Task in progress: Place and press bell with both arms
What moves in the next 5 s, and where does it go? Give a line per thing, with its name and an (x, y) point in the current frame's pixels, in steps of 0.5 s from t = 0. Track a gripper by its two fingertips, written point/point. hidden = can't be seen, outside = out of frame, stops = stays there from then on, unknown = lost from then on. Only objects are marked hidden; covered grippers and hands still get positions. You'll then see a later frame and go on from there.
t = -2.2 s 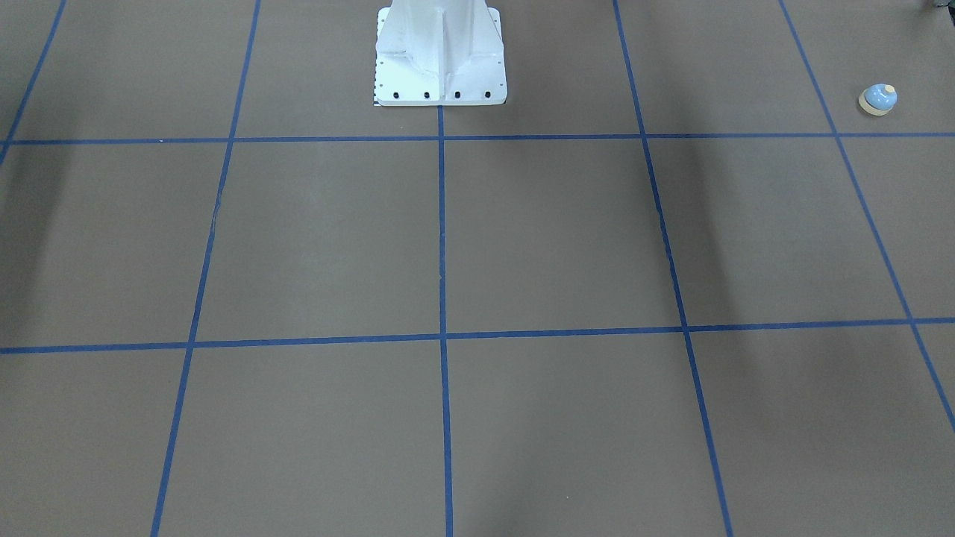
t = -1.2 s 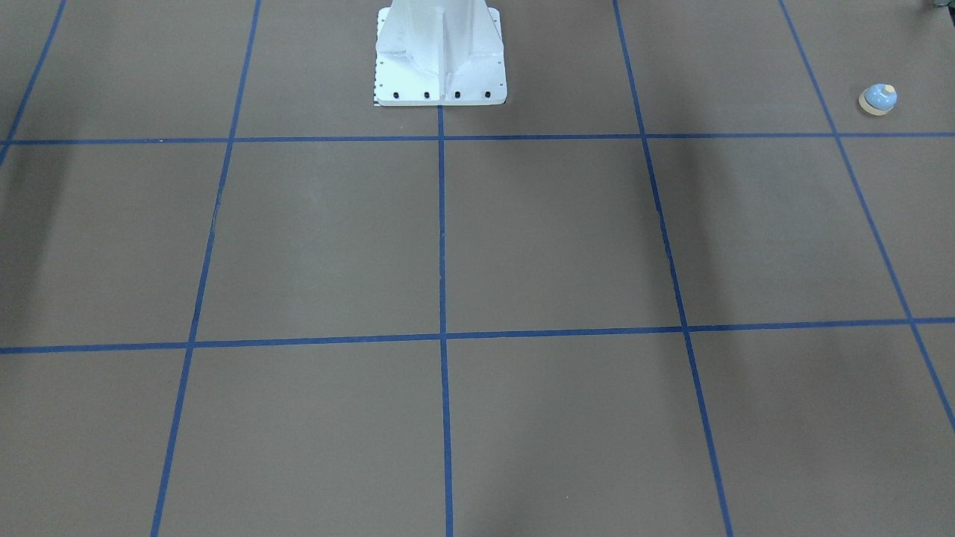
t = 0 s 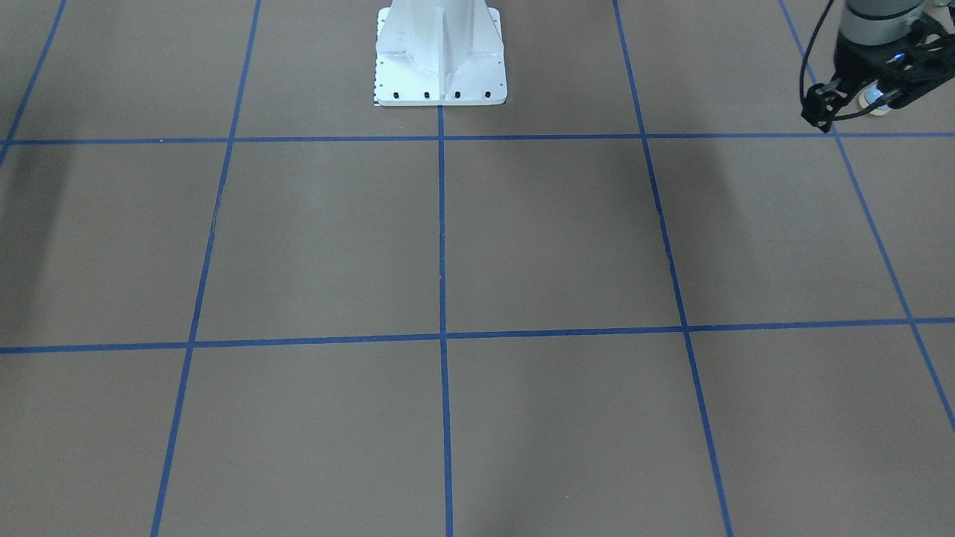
robot's left gripper: (885, 94)/(829, 128) (814, 75)/(780, 119) (834, 62)/(824, 109) (850, 67)/(855, 110) (852, 69)/(868, 106) (858, 74)/(876, 109) (866, 79)/(884, 113) (872, 78)/(891, 112) stops

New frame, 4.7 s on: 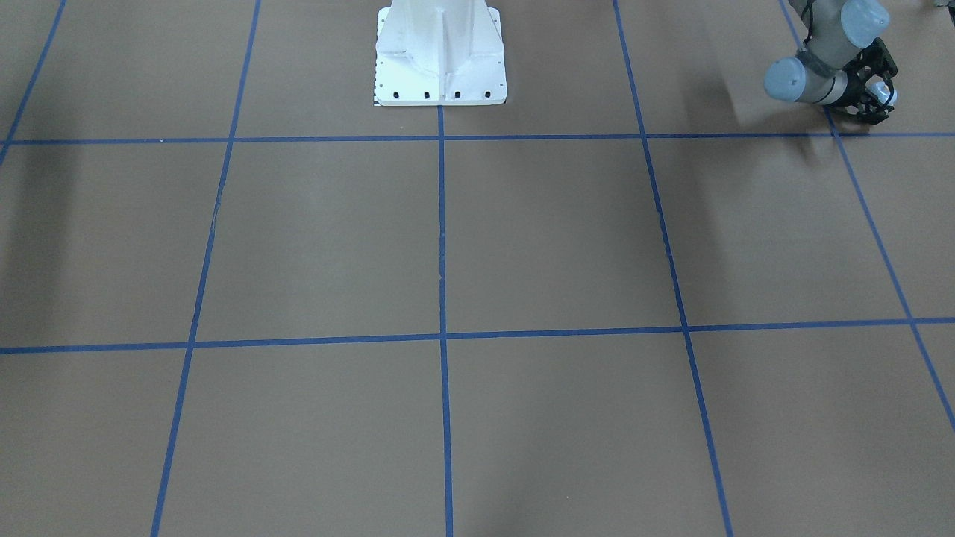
small light-blue bell: (877, 100) (881, 96) (890, 90) (936, 64) (951, 50) hidden hidden hidden hidden (669, 330) (543, 309)
robot's left gripper: (871, 75)/(888, 109) (878, 75)/(894, 106) (894, 74)/(905, 97) (943, 45)/(953, 71) outside outside outside outside (838, 348)/(794, 370) (690, 347)/(645, 353) (565, 333)/(522, 329)

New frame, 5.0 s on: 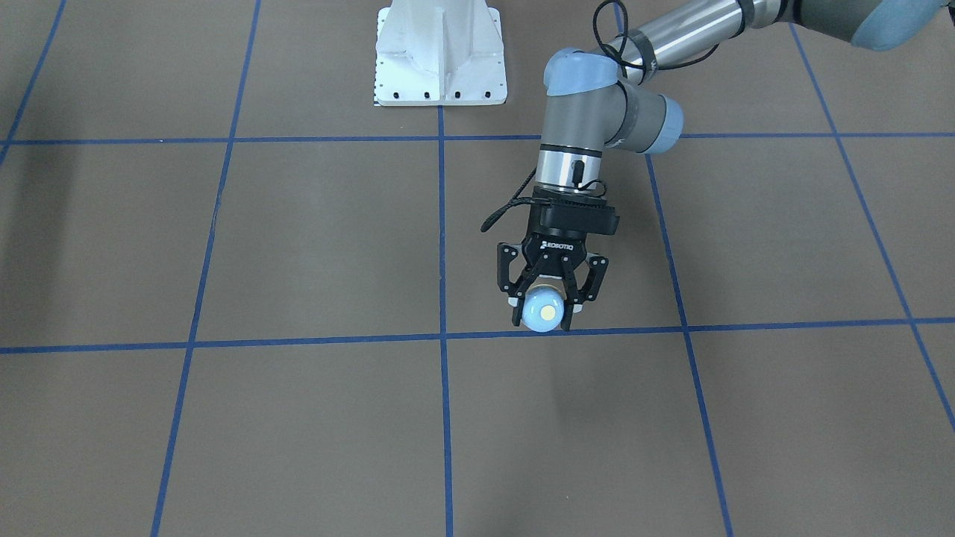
small light-blue bell: (543, 309) (511, 319) (479, 330) (460, 335) (451, 335) (445, 334) (443, 330) stops
robot's left gripper: (566, 333)/(523, 328) (512, 342)/(471, 337) (484, 354)/(444, 350) (472, 352)/(433, 349) (464, 354)/(426, 351) (462, 353)/(424, 350) (460, 351)/(422, 347) (462, 348)/(415, 344) (443, 351)/(389, 344) (494, 408)/(428, 398) (635, 462)/(567, 448)

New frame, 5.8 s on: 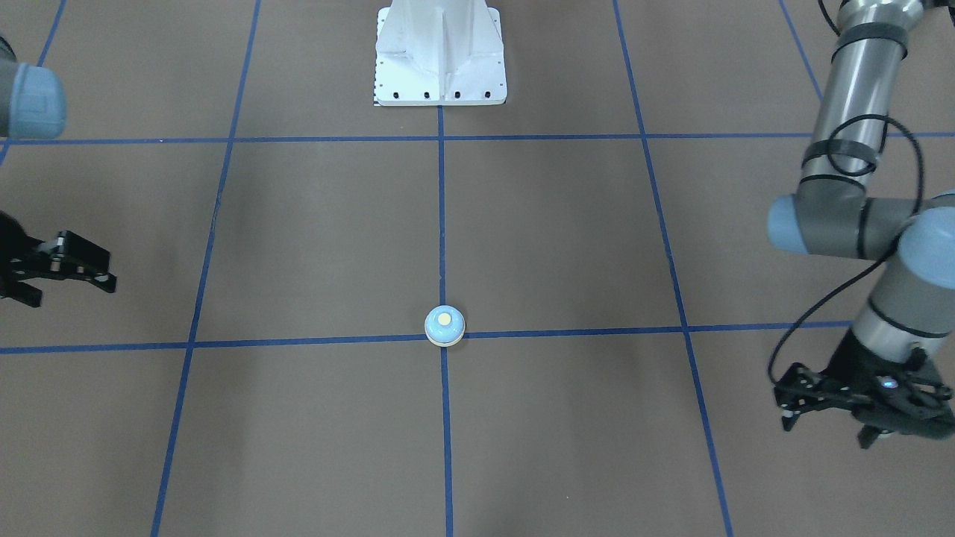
robot's left gripper: (911, 419)/(841, 402) outside/(910, 335) outside/(914, 286) outside/(909, 258) outside/(905, 252) outside/(905, 254) outside/(905, 254) outside/(906, 254) outside/(906, 254) outside/(906, 254) outside/(916, 250)
robot's right gripper: (179, 291)/(111, 302) (344, 308)/(278, 309) (439, 319)/(392, 315) (444, 309)/(442, 309) (440, 313)/(440, 313) (441, 320)/(441, 320) (442, 321)/(442, 321) (442, 320)/(442, 320) (445, 322)/(445, 322) (441, 315)/(440, 314) (339, 303)/(289, 305)

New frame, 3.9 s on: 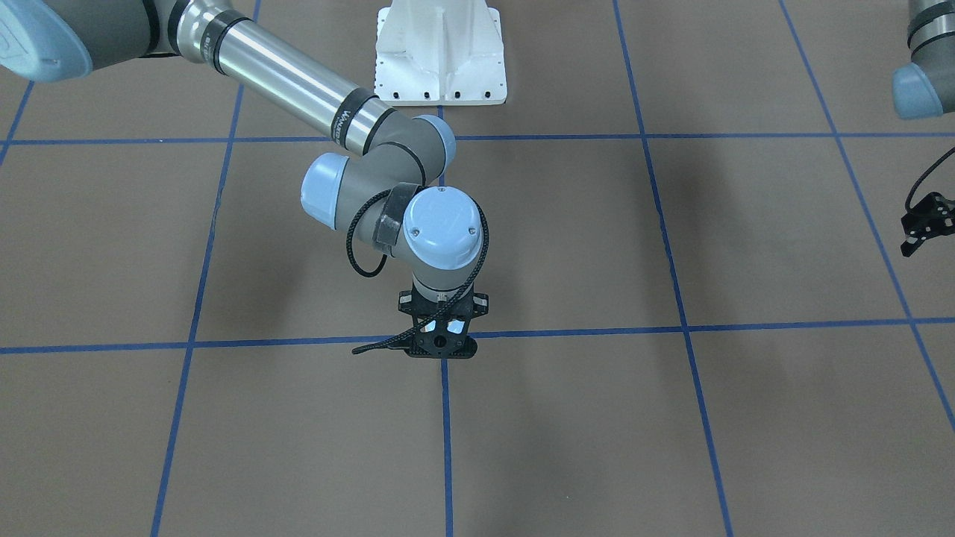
robot's left gripper: outside/(906, 254) outside/(906, 254) outside/(910, 251) outside outside outside outside outside stops
robot's right gripper: (444, 322)/(444, 322) (447, 318)/(447, 318) (367, 304)/(326, 304) (179, 295)/(103, 308) outside outside outside outside outside outside outside

